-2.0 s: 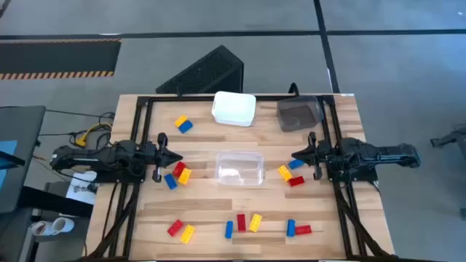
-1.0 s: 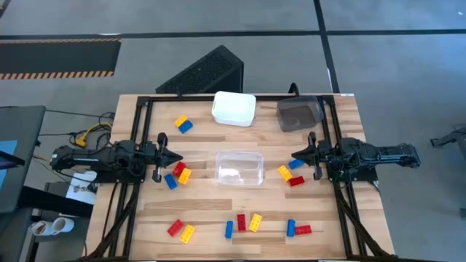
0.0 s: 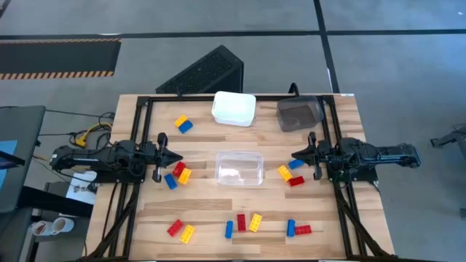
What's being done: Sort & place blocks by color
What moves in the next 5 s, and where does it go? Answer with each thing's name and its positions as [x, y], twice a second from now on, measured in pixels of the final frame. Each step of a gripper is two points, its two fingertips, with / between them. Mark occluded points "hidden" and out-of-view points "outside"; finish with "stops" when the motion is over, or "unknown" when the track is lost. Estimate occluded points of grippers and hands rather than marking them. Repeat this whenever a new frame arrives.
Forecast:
robot's right gripper: [291, 155]/[291, 153] [291, 155]/[291, 153] [291, 155]/[291, 153] [291, 155]/[291, 153] [291, 155]/[291, 153] [291, 155]/[291, 153] [291, 155]/[291, 153] [291, 155]/[291, 153] [293, 151]/[293, 149] [300, 139]/[300, 137] [287, 144]/[287, 142]

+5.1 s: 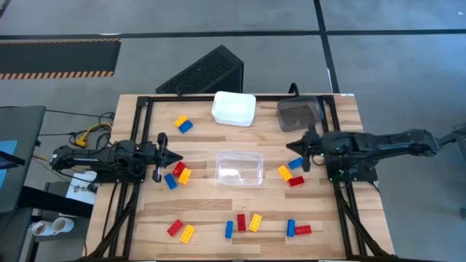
robot's right gripper: [286, 147]/[286, 145] [285, 156]/[286, 150] [282, 157]/[285, 148] [282, 166]/[284, 157] [282, 169]/[288, 161] [280, 172]/[286, 163] [277, 174]/[283, 165] [276, 173]/[281, 165] [275, 170]/[279, 160] [278, 170]/[278, 168] [274, 181]/[282, 167]

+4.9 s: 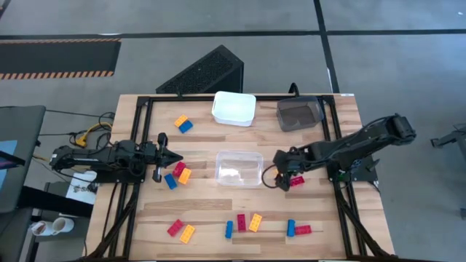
yellow block: [280, 173] hidden [282, 174] [276, 156] [271, 138] [275, 122] [286, 115] [297, 108] [294, 114] stops
robot's right gripper: [274, 181]/[281, 166] [276, 179]/[283, 168] [275, 179]/[279, 171] [276, 172]/[278, 168] [264, 136]/[265, 131] [273, 114]/[276, 110] [294, 99]/[299, 98] [293, 107]/[299, 105] [289, 111]/[297, 109] [283, 108]/[293, 103] [275, 125]/[281, 115]

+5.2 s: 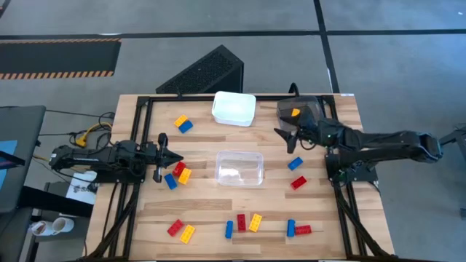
robot's left gripper: [183, 159]/[183, 159] [183, 159]/[183, 159] [183, 159]/[183, 159] [179, 139]/[179, 139] [182, 131]/[185, 136] [185, 125]/[194, 134] [182, 125]/[190, 133] [185, 124]/[194, 131] [189, 128]/[197, 135] [193, 135]/[199, 143] [191, 132]/[198, 142]
robot's right gripper: [273, 129]/[279, 118] [273, 147]/[276, 134] [275, 168]/[275, 154] [273, 172]/[274, 157] [269, 164]/[271, 150] [275, 175]/[274, 159] [277, 180]/[275, 164] stops

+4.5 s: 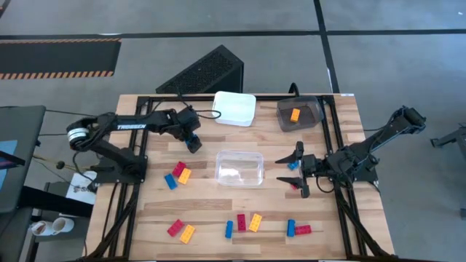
blue block: hidden hidden hidden hidden [203, 124] hidden hidden hidden hidden [225, 114] [225, 114]
robot's left gripper: [193, 135]/[199, 143] [191, 132]/[198, 142] [188, 133]/[196, 144] [192, 137]/[195, 143] [209, 115]/[212, 118] [227, 104]/[230, 108] [228, 103]/[234, 111] [222, 97]/[229, 109] [213, 130]/[218, 142] [178, 154]/[186, 162] [171, 162]/[178, 169]

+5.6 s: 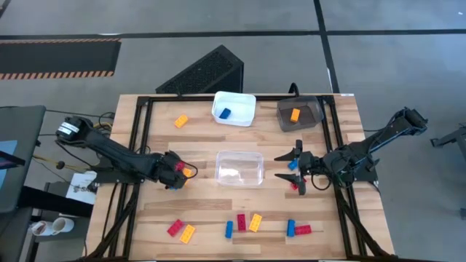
red block: [178, 168] [195, 163] [211, 159] [224, 158] [230, 165] [235, 172] [239, 176] stops
robot's left gripper: [173, 166]/[181, 173] [177, 166]/[181, 170] [198, 153]/[201, 157] [232, 158]/[233, 163] [240, 165]/[241, 170] [238, 162]/[240, 175] [232, 144]/[234, 161] [230, 156]/[231, 172] [227, 162]/[227, 177] [223, 160]/[223, 175] [224, 161]/[224, 176]
robot's right gripper: [275, 175]/[274, 160] [274, 174]/[274, 159] [274, 174]/[274, 159] [274, 174]/[274, 159] [271, 171]/[272, 156] [263, 172]/[265, 157] [268, 172]/[270, 157] [270, 201]/[267, 185] [263, 225]/[257, 210] [260, 235]/[252, 222] [262, 228]/[255, 216]

